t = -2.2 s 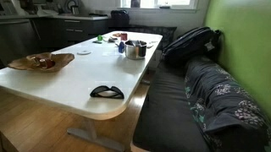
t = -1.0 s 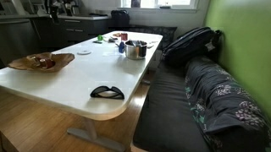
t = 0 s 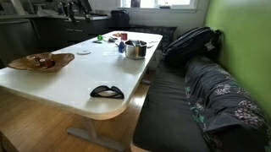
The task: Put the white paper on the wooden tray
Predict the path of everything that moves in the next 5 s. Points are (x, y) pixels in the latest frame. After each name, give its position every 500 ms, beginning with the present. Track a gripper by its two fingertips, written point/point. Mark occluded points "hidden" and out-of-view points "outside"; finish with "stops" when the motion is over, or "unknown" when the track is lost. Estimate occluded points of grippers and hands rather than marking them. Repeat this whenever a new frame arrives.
gripper: (90, 24)/(77, 26) (100, 35)/(86, 34) (101, 34)/(87, 34) (105, 44)/(93, 47) (108, 47)/(97, 50) (115, 49)/(104, 51) (114, 53)/(103, 53) (115, 54)/(105, 54) (114, 55)/(107, 54) (109, 55)/(108, 55) (108, 51)/(107, 51)

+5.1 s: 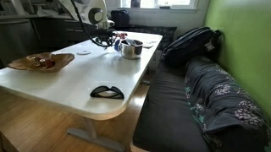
white paper strip: (108, 49) (98, 45) (92, 42) (88, 38) (86, 35) (80, 30) (71, 27) (65, 32) (59, 40) (56, 45) (57, 47)
gripper: (107, 50)/(106, 50) (100, 39)/(98, 39) (92, 37)/(91, 37) (88, 30)/(86, 30) (84, 22)/(82, 23) (81, 23)/(80, 23) (67, 11)/(65, 11) (62, 28)/(61, 27) (58, 39)/(56, 38) (44, 30)/(42, 29) (49, 35)/(48, 34)

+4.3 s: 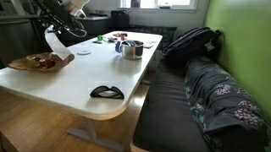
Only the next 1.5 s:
white paper strip: (56, 44) (57, 46) (58, 49) (59, 50)
gripper: (48, 34)/(46, 33) (46, 32)/(44, 30) (55, 43)/(54, 42) (63, 50)/(60, 48)

